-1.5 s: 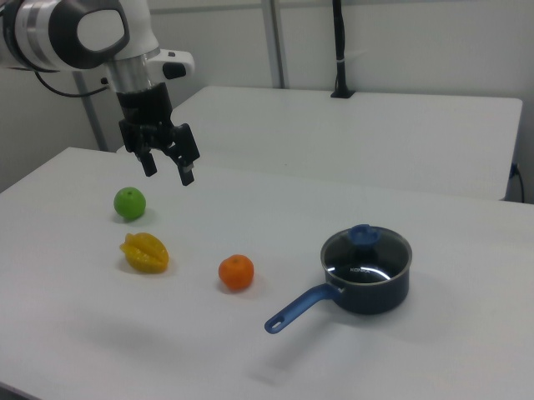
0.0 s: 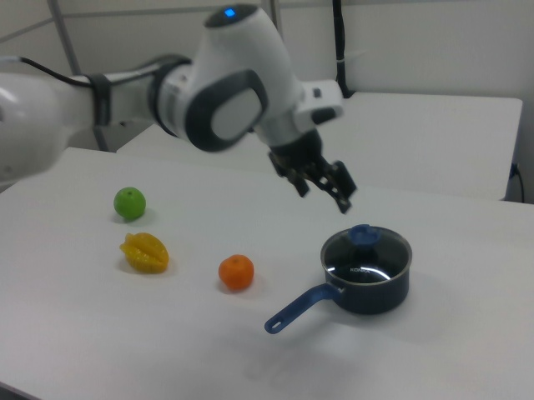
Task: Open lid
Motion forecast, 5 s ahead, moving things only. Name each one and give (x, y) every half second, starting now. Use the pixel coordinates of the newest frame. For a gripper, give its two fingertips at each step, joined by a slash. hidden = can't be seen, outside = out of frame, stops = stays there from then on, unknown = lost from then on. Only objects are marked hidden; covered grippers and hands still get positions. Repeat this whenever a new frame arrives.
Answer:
glass lid with blue knob: (366, 254) (366, 254) (366, 254) (367, 254) (367, 253) (349, 248) (301, 236) (254, 224) (224, 225) (216, 233) (215, 235)
gripper: (346, 208)/(308, 194) (376, 227)/(340, 210) (388, 241)/(353, 224) (384, 247)/(349, 230) (382, 246)/(353, 232) (381, 236)/(356, 225) (346, 207)/(323, 196) (269, 201)/(250, 193) (228, 219)/(210, 211) (225, 222)/(209, 214) (223, 224)/(205, 216)

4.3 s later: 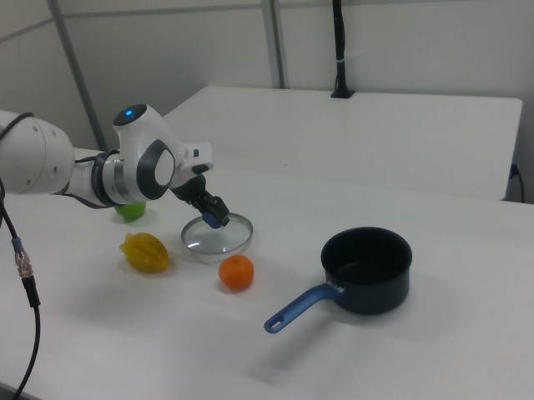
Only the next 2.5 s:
gripper: (226, 223)/(209, 215) (225, 224)/(208, 216) (223, 224)/(200, 213) (223, 199)/(198, 189) (216, 178)/(187, 169) (196, 182)/(159, 175)

